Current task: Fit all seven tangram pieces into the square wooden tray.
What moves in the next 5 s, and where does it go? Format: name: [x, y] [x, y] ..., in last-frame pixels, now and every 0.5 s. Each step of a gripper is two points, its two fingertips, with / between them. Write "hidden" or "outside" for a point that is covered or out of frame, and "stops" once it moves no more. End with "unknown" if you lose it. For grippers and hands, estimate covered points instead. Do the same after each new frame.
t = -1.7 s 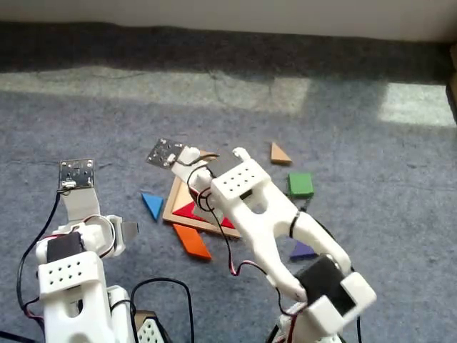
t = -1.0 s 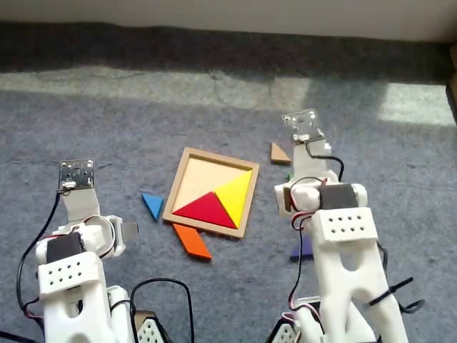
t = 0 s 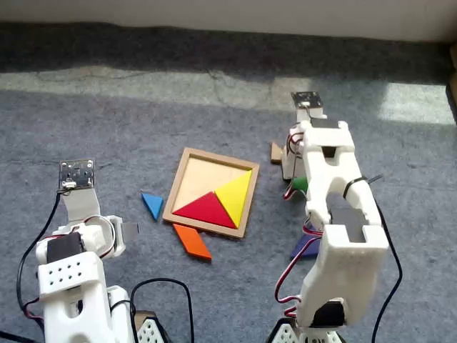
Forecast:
green square: [303, 181] [263, 172] [222, 180] [212, 180] stops
right gripper: [289, 180]/[316, 180] [250, 173]/[276, 168] [211, 184]/[235, 176] [200, 185]/[224, 175] [214, 176]/[239, 166] [233, 166]/[259, 156] [252, 162]/[279, 152] [261, 160]/[288, 149] [264, 161]/[289, 149] [268, 161]/[292, 149] [270, 156]/[293, 146]

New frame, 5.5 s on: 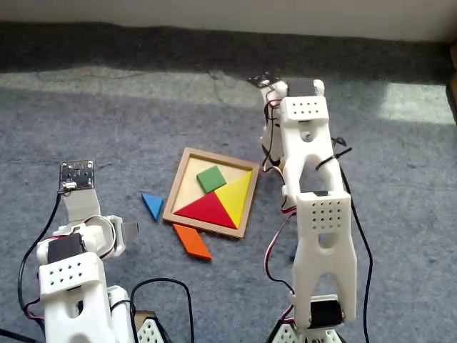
right gripper: [270, 160]/[293, 149] [270, 162]/[288, 152] [253, 169]/[270, 159] [235, 177]/[252, 166] [222, 182]/[239, 171] [214, 184]/[233, 172] [206, 187]/[226, 173] [218, 183]/[238, 171] [235, 172]/[255, 161] [271, 214]/[296, 201] [289, 227]/[322, 229]

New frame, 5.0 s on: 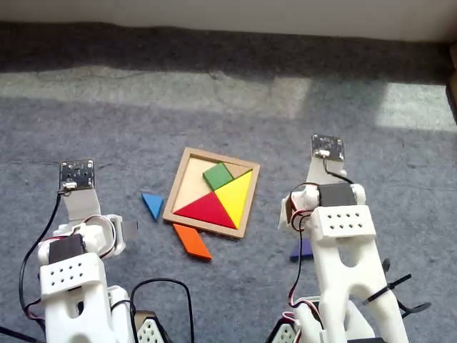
purple triangle: [307, 246] [307, 246] [307, 246] [309, 248] [309, 247] hidden [311, 231] stops
right gripper: [289, 227]/[322, 229] [289, 227]/[322, 238] [292, 233]/[323, 249] [294, 246]/[321, 259] [295, 243]/[321, 255] [296, 233]/[324, 243] [296, 228]/[325, 236] [296, 219]/[326, 224] [297, 219]/[328, 220] [292, 222]/[325, 221] [291, 225]/[323, 222]

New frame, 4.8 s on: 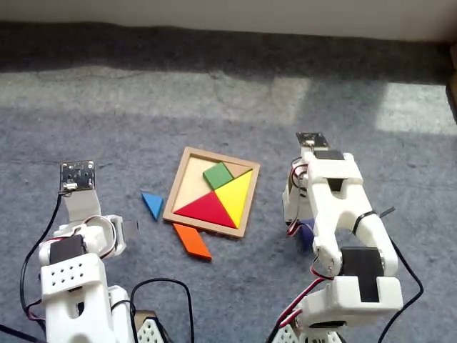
purple triangle: [311, 231] [311, 232] [309, 231] [298, 208] [261, 205] hidden hidden hidden hidden [203, 159] [201, 160]
right gripper: [291, 224]/[323, 222] [291, 227]/[322, 224] [296, 227]/[319, 225] [286, 208]/[309, 205] [239, 206]/[260, 194] [202, 188]/[216, 170] [200, 186]/[210, 165] [198, 183]/[203, 161] [201, 173]/[210, 152] [209, 157]/[227, 142] [208, 161]/[226, 147]

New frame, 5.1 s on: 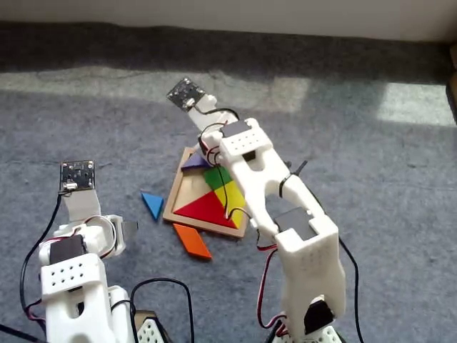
purple triangle: [200, 160] [194, 164] [193, 166] [194, 169] [195, 170] [196, 168] stops
left gripper: [90, 234]/[137, 227] [90, 234]/[137, 227] [90, 234]/[137, 227] [90, 234]/[137, 227] [90, 234]/[137, 227] [90, 234]/[137, 227] [90, 234]/[137, 227] [90, 234]/[137, 227] [90, 233]/[138, 226] [99, 228]/[146, 225] [134, 233]/[182, 240]
right gripper: [207, 163]/[225, 149] [201, 167]/[218, 153] [202, 173]/[219, 158] [200, 168]/[219, 155] [196, 165]/[215, 152] [190, 171]/[208, 156] [201, 162]/[219, 148] [223, 168]/[243, 154] [281, 219]/[306, 210] [309, 254]/[334, 249] [309, 260]/[335, 257]

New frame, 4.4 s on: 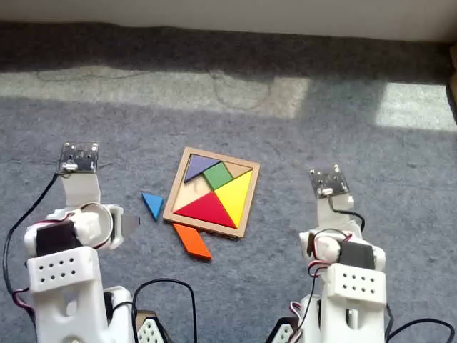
orange parallelogram: [192, 242] [192, 242] [192, 242] [189, 242] [182, 242] [179, 244] [176, 247] [171, 240] [166, 226] [175, 198] [185, 197]
left gripper: [91, 227]/[139, 222] [127, 232]/[175, 237] [163, 237]/[211, 252] [169, 245]/[208, 254] [164, 237]/[199, 247] [159, 236]/[193, 244] [163, 236]/[189, 242] [161, 230]/[183, 236] [155, 219]/[177, 227] [165, 190]/[187, 199] [176, 188]/[197, 199]
right gripper: [308, 252]/[334, 248] [309, 259]/[335, 255] [309, 266]/[335, 263] stops

